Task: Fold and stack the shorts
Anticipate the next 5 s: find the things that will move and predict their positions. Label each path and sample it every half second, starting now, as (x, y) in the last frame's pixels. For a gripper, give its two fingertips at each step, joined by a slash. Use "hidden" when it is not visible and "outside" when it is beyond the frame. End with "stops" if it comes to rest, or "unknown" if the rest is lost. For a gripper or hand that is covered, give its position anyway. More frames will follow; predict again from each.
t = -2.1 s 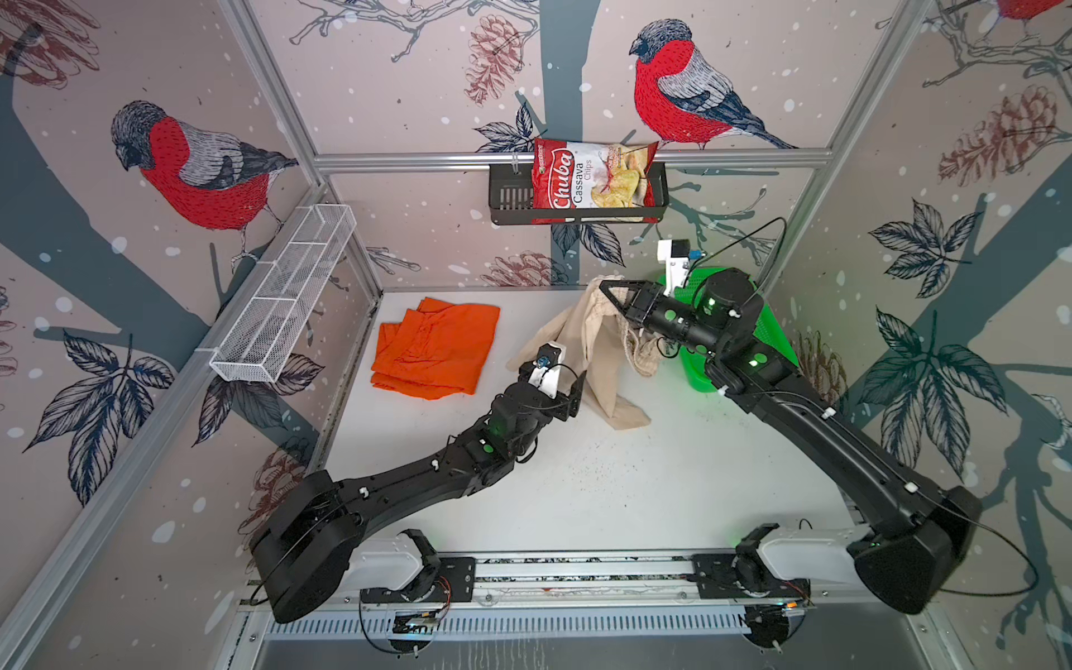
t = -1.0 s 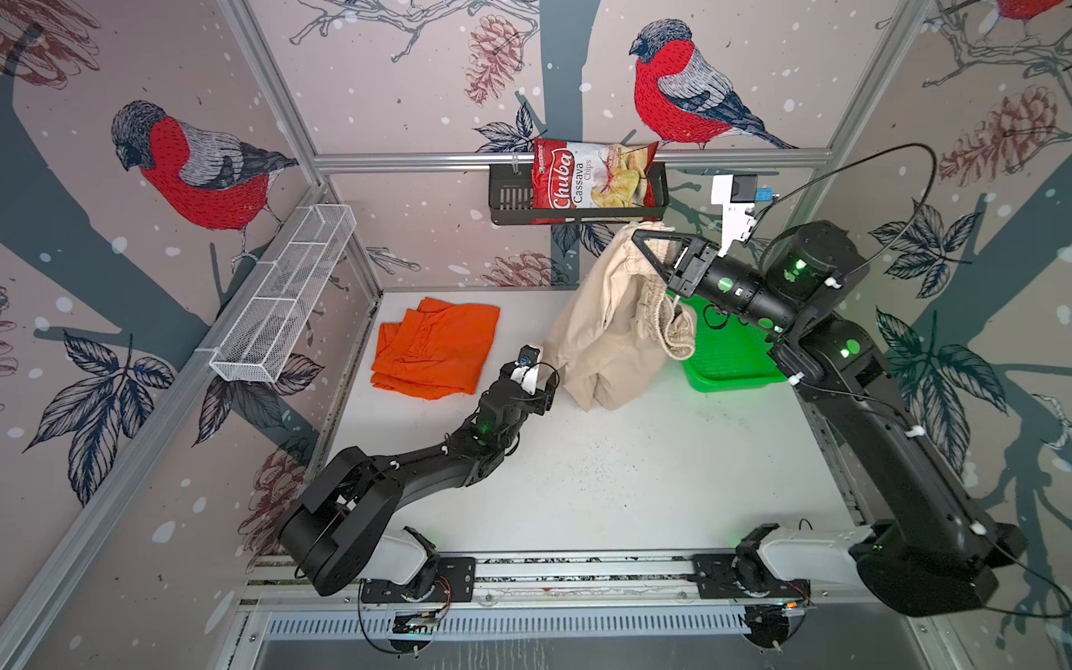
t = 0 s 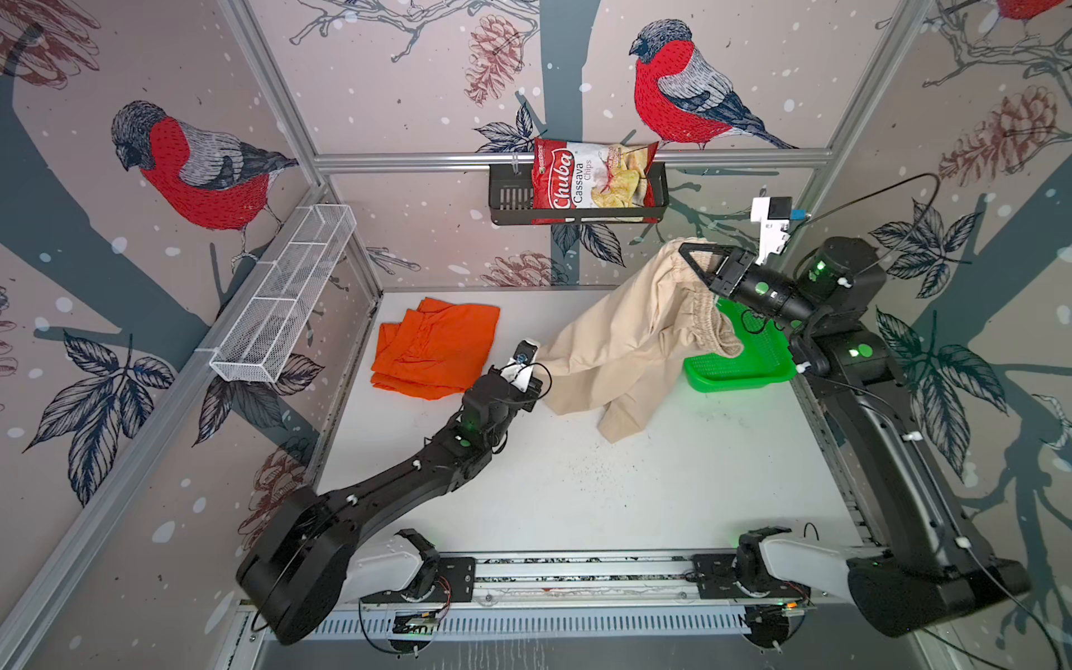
beige shorts: (637, 340) (592, 326) (552, 301) (531, 317) (555, 383) (578, 417) (580, 424) (578, 412) stops
robot's left gripper: (530, 355)/(531, 356) (437, 311)/(438, 311) (411, 220)/(412, 220) (435, 329)/(436, 330) (468, 444)/(469, 444) (489, 454)/(491, 493) (487, 452)/(492, 493) (486, 451)/(492, 491) (471, 430)/(486, 468) (478, 378)/(510, 396) (461, 420)/(487, 412)
robot's right gripper: (682, 248)/(683, 248) (680, 261)/(680, 261) (609, 183)/(609, 184) (617, 300)/(617, 300) (636, 435)/(637, 435) (670, 426)/(686, 436) (601, 436)/(616, 439) (591, 405)/(604, 407) (575, 384)/(590, 382) (565, 436)/(577, 434) (578, 427)/(589, 428)

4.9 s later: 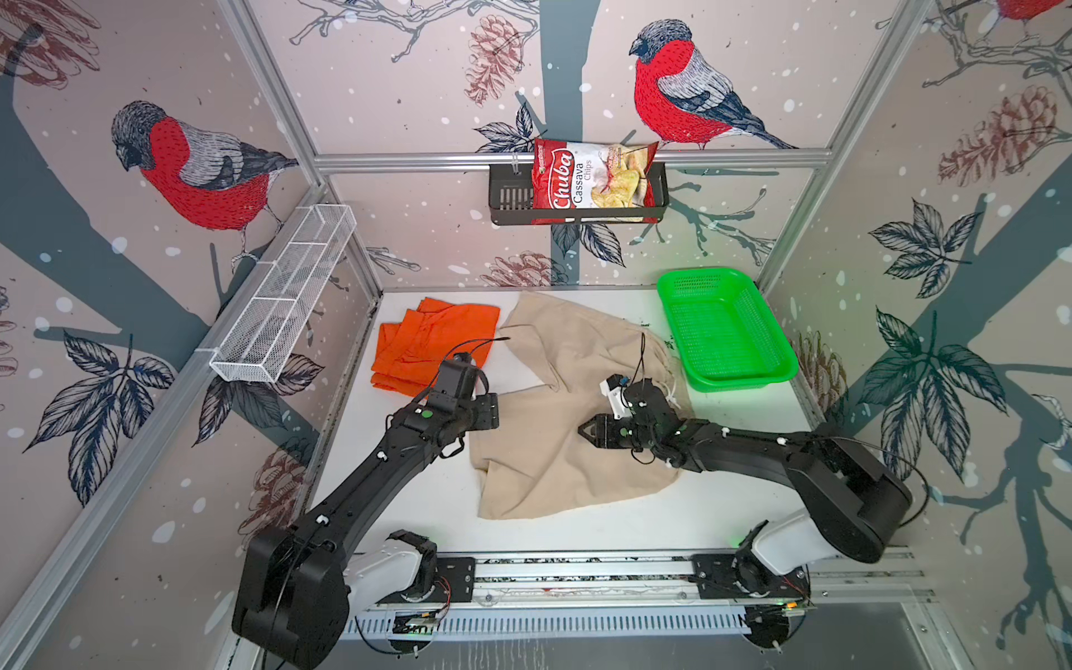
robot's left gripper: (466, 409)/(497, 407) (466, 430)/(481, 420) (473, 425)/(486, 417) (478, 421)/(486, 417) (482, 406)/(483, 405) (473, 384)/(474, 383) (467, 413)/(481, 405) (481, 417)/(492, 409) (484, 389)/(484, 389) (471, 374)/(474, 373) (450, 374)/(470, 366)
robot's right gripper: (579, 430)/(590, 431) (571, 422)/(582, 422) (572, 428)/(584, 428) (574, 430)/(585, 430) (574, 432)/(585, 432) (577, 431)/(588, 432) (562, 409)/(575, 409) (563, 415)/(575, 416) (570, 425)/(582, 425) (570, 421)/(585, 423) (556, 391)/(571, 391)

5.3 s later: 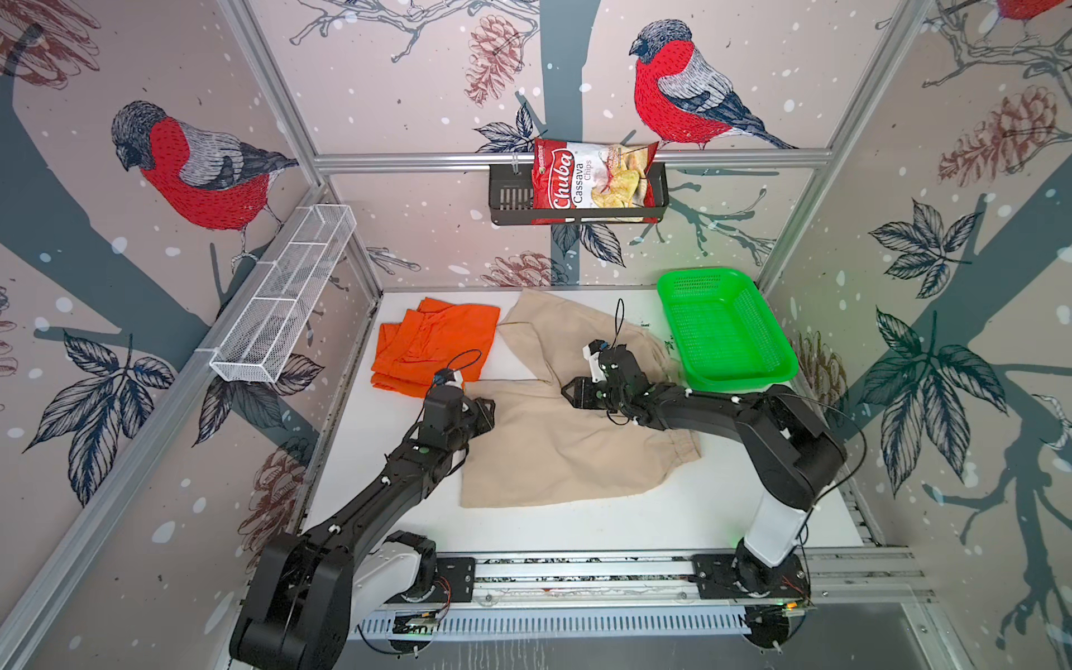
robot's left gripper: (482, 408)/(493, 403) (486, 465)/(486, 465) (485, 457)/(489, 453) (492, 441)/(494, 439) (494, 438)/(496, 436) (494, 432)/(496, 430) (488, 421)/(491, 418) (491, 397)/(495, 395) (528, 359)/(532, 358) (539, 353)/(543, 351) (507, 365)/(512, 363)
robot's right gripper: (560, 391)/(575, 392) (574, 415)/(589, 415) (575, 393)/(591, 393) (538, 344)/(554, 344) (525, 347)/(540, 347) (508, 353)/(521, 352) (489, 386)/(502, 381) (550, 358)/(564, 357) (607, 350)/(623, 354) (632, 342)/(649, 348) (617, 332)/(635, 337)

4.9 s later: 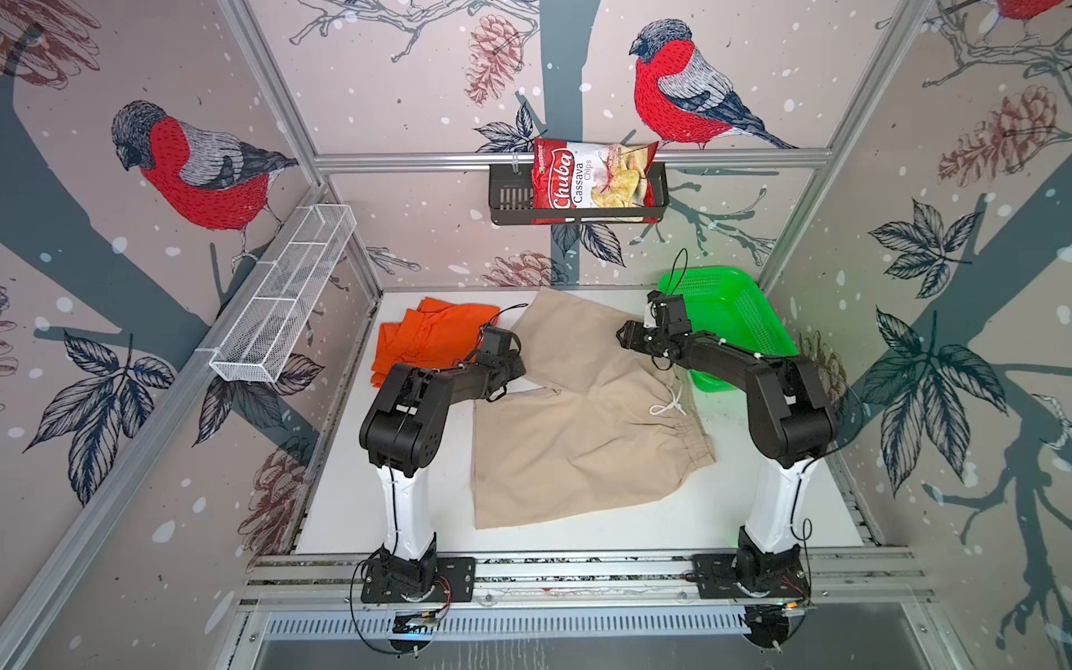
robot's left gripper: (511, 365)/(516, 363) (515, 370)/(523, 366) (506, 423)/(512, 420) (502, 414)/(508, 411) (498, 415)/(505, 411) (485, 417)/(500, 407) (472, 457)/(485, 439) (464, 506)/(476, 484) (463, 515)/(475, 495) (463, 522)/(474, 503) (465, 504)/(466, 503)
robot's right gripper: (617, 334)/(635, 339) (653, 353)/(670, 359) (705, 413)/(722, 430) (691, 442)/(707, 462) (683, 449)/(685, 451) (679, 449)/(679, 450) stops

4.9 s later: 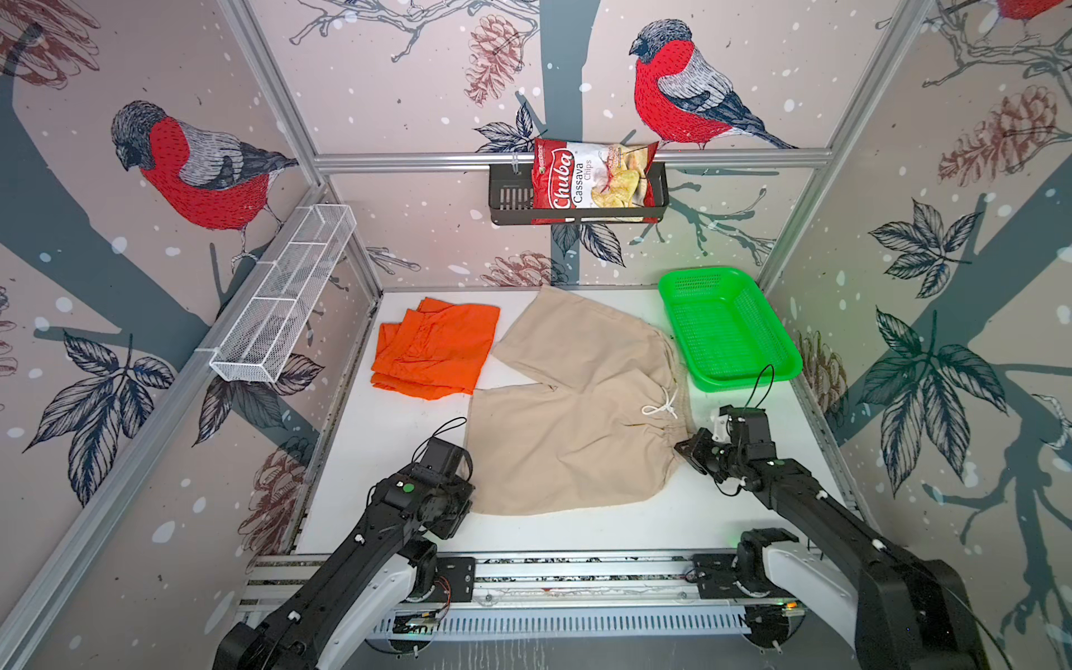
beige shorts: (578, 407) (575, 404) (573, 398) (580, 398) (590, 397) (585, 379) (589, 371) (595, 370) (598, 372) (602, 371) (608, 371)
robot's left gripper: (466, 508)/(467, 507) (460, 491)/(460, 490) (436, 461)/(436, 461) (434, 432)/(435, 432) (448, 399)/(449, 399) (466, 321)/(467, 321) (497, 284)/(498, 284) (520, 268)/(520, 268) (533, 275)/(533, 275) (550, 272)/(550, 272) (568, 277)/(568, 277)
robot's right gripper: (676, 447)/(677, 448) (669, 443)/(670, 444) (665, 449)/(665, 450) (673, 458)/(674, 459) (677, 473)/(678, 474) (683, 427)/(684, 428) (690, 422)/(691, 423) (688, 419)/(690, 420) (687, 411)/(689, 412) (693, 405)/(694, 406) (700, 406)/(701, 407)

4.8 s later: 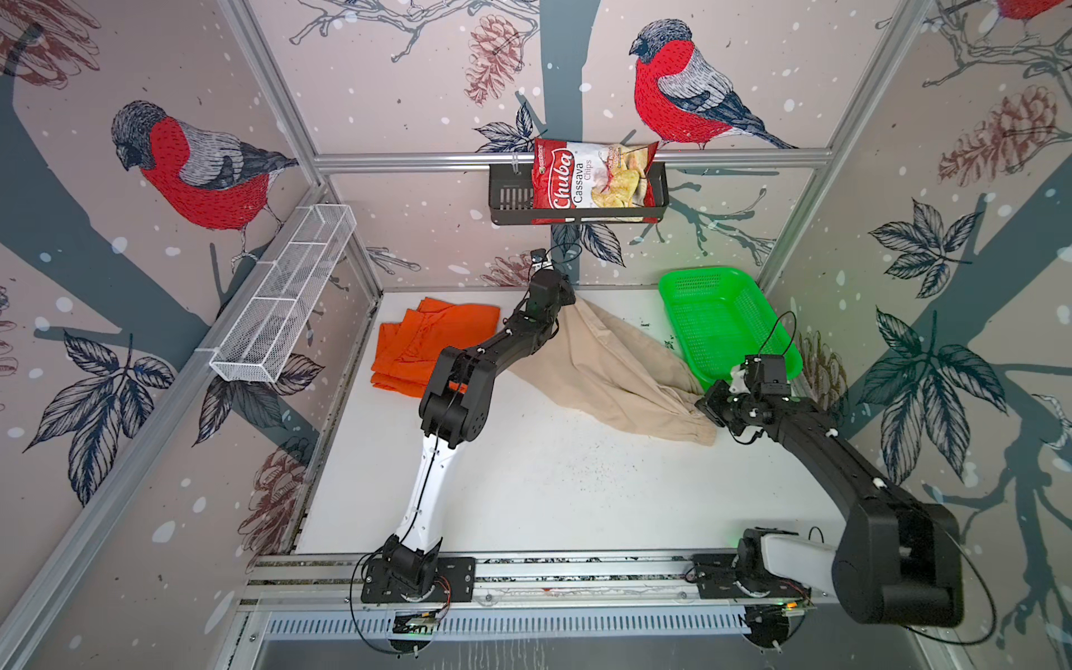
beige shorts: (605, 370) (611, 372) (613, 372) (614, 371) (604, 388) (589, 415) (586, 419) (586, 419) (585, 421) (583, 423) (583, 413)
robot's left gripper: (561, 275)/(561, 275) (564, 283)/(579, 279) (554, 296)/(571, 294) (556, 340)/(556, 340) (536, 369)/(536, 369) (510, 411)/(523, 408) (552, 347)/(565, 360) (587, 372)/(588, 389) (590, 372)/(590, 384) (579, 390)/(579, 390) (582, 355)/(582, 356)
robot's right gripper: (697, 404)/(698, 405) (700, 393)/(709, 404) (716, 366)/(730, 380) (639, 402)/(650, 407) (635, 425)/(646, 428) (639, 428)/(654, 431) (651, 369)/(674, 368) (686, 419)/(710, 432) (695, 433)/(716, 452) (685, 437)/(705, 455) (694, 424)/(716, 443)

